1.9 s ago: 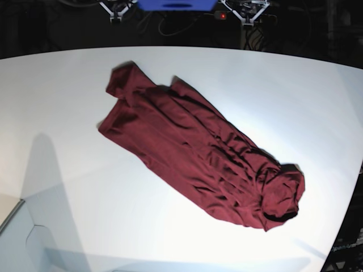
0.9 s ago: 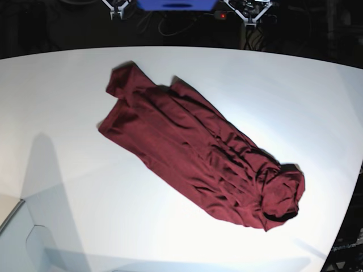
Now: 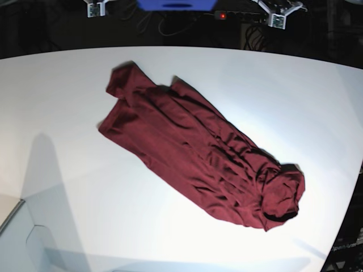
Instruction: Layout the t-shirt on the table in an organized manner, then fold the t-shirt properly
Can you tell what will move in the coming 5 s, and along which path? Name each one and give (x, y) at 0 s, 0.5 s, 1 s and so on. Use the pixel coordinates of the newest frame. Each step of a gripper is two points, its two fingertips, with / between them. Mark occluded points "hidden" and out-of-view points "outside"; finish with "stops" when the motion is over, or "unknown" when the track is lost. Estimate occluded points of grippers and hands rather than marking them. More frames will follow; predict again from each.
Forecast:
dark red t-shirt: (201, 151) (201, 151) (201, 151) (201, 151) (201, 151) (201, 151) (201, 151) (201, 151) (189, 148) (173, 146) (165, 147)
robot's left gripper: (265, 24)/(265, 24) (273, 71)/(273, 71) (280, 120)/(280, 120) (317, 185)/(316, 185) (309, 188)/(298, 193) (301, 180)/(290, 185) (295, 185)/(284, 190) (287, 180)/(286, 180) (308, 237)/(307, 238) outside (98, 217)/(80, 207)
robot's right gripper: (110, 16)/(109, 16) (102, 57)/(102, 57) (109, 90)/(109, 90) (114, 93)/(113, 93) (119, 93)/(109, 92) (118, 93)/(108, 92) (115, 93)/(106, 92) (115, 92)/(105, 91) (116, 91)/(106, 90) (102, 83)/(92, 82) (86, 74)/(77, 72)

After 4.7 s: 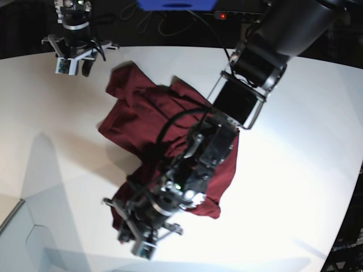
dark red t-shirt: (167, 144) (163, 148) (163, 149) (163, 149) (169, 151) (189, 151) (215, 150) (236, 148) (236, 148) (236, 148) (234, 152)
robot's left gripper: (122, 240)/(121, 239) (116, 209)/(87, 194) (171, 151)/(144, 136) (166, 105)/(144, 88) (172, 103)/(171, 102) (284, 151)/(283, 151) (331, 165)/(330, 165) (329, 155)/(329, 155) (328, 146)/(327, 146) (327, 143)/(326, 143) (327, 143)/(326, 143)
robot's right gripper: (88, 76)/(79, 74) (86, 74)/(77, 72) (87, 82)/(78, 81) (87, 83)/(78, 81) (87, 81)/(78, 79) (98, 89)/(89, 88) (134, 103)/(118, 103) (173, 132)/(155, 134) (180, 156)/(163, 158) (196, 147)/(180, 151) (182, 169)/(180, 170)

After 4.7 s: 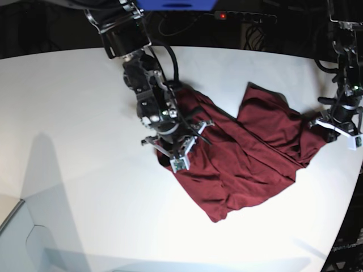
dark red t-shirt: (236, 148) (232, 154) (228, 159) (219, 158) (213, 153) (215, 150) (216, 148) (217, 147) (222, 154) (229, 174) (238, 209)
robot's left gripper: (327, 143)/(326, 143) (338, 145)/(338, 145) outside outside (347, 111)/(347, 111) outside/(359, 129) (316, 170)/(305, 181) (287, 169)/(282, 174) (323, 197)/(322, 198) (356, 217)/(356, 217) outside
robot's right gripper: (191, 151)/(185, 152) (145, 200)/(144, 200) (101, 243)/(99, 243) (70, 226)/(69, 226) (58, 217)/(56, 216) (60, 210)/(58, 210) (61, 199)/(60, 199) (62, 198)/(61, 197) (65, 195)/(64, 194) (61, 217)/(60, 217) (45, 261)/(44, 261)

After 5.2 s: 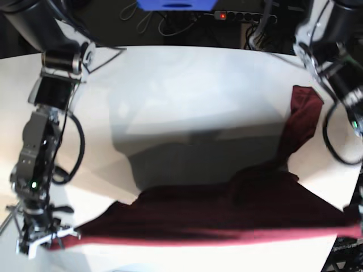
dark red t-shirt: (230, 203) (209, 165) (210, 152) (203, 146) (204, 147) (204, 147) (205, 147) (210, 149) (226, 154) stops
robot's left gripper: outside (340, 147)/(340, 148) (349, 129)/(349, 129) (333, 130)/(332, 131) (338, 178)/(332, 192) (281, 202)/(266, 211) (278, 188)/(262, 194) (290, 185)/(289, 186) (319, 176)/(318, 177) (317, 171)/(316, 171) (322, 170)/(321, 171)
robot's right gripper: (47, 248)/(46, 248) (36, 187)/(35, 186) (42, 155)/(41, 154) (46, 146)/(45, 146) (46, 147)/(38, 145) (47, 142)/(40, 140) (47, 139)/(40, 137) (47, 139)/(39, 137) (74, 130)/(67, 130) (127, 123)/(108, 125) (152, 112)/(129, 116)

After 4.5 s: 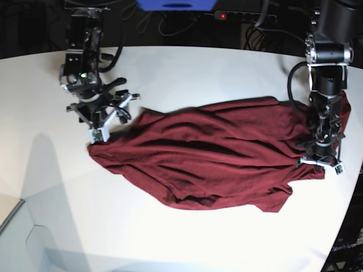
dark red t-shirt: (226, 154) (227, 152) (227, 150) (233, 148) (233, 144) (239, 144) stops
robot's left gripper: (317, 171)/(316, 171) (322, 170)/(321, 171) (328, 170)/(327, 171) (342, 176)/(341, 177) (344, 177)/(343, 177) (353, 191)/(351, 192) (362, 181)/(350, 190) outside/(360, 146) (356, 103)/(348, 114) (346, 112)/(337, 122) (344, 120)/(344, 121)
robot's right gripper: (127, 123)/(108, 125) (152, 112)/(129, 116) (154, 123)/(152, 123) (139, 115)/(137, 115) (146, 90)/(144, 91) (161, 83)/(160, 83) (158, 86)/(157, 86) (158, 89)/(156, 90) (157, 93)/(155, 94) (156, 91)/(155, 91) (155, 90)/(154, 91)

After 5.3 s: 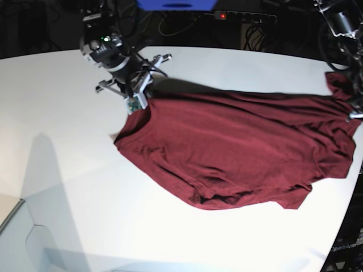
dark red t-shirt: (239, 144) (245, 143) (250, 141) (250, 139) (250, 139) (250, 140) (252, 142) (256, 153) (252, 168) (249, 165) (247, 162)
robot's left gripper: outside outside outside outside/(357, 117) outside/(353, 117) (357, 103)/(347, 112) outside outside outside outside outside
robot's right gripper: (152, 96)/(150, 97) (149, 113)/(148, 114) (150, 113)/(148, 114) (150, 112)/(148, 113) (150, 112)/(148, 113) (150, 112)/(148, 113) (149, 112)/(148, 113) (128, 166)/(126, 166) (91, 189)/(89, 189) (95, 157)/(94, 157) (91, 193)/(89, 193)

